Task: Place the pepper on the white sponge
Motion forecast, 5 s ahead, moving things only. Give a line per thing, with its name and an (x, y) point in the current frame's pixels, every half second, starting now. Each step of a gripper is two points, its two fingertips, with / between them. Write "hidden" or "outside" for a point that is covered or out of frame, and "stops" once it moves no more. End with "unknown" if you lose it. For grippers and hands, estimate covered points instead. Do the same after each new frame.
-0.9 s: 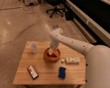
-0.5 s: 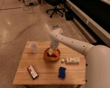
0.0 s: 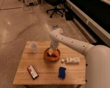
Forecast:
dried red pepper: (52, 55) (52, 55) (52, 55) (52, 55) (52, 55) (52, 55) (51, 54) (52, 55) (54, 57) (58, 61) (61, 64)
robot's right gripper: (50, 54)/(55, 49) (50, 54)/(55, 49) (50, 54)/(55, 49) (50, 54)/(55, 48) (50, 56)/(54, 50) (50, 57)/(53, 53) (51, 55)/(52, 54) (52, 54)/(53, 52) (54, 58)/(55, 56) (60, 63)/(61, 60) (63, 66)/(64, 64)

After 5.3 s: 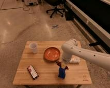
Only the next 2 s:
dried red pepper: (62, 66) (62, 68) (61, 70) stops
robot's right gripper: (63, 66)/(64, 64) (62, 68)/(63, 66) (62, 72)/(63, 69) (61, 75)/(64, 66) (61, 76)/(64, 65)

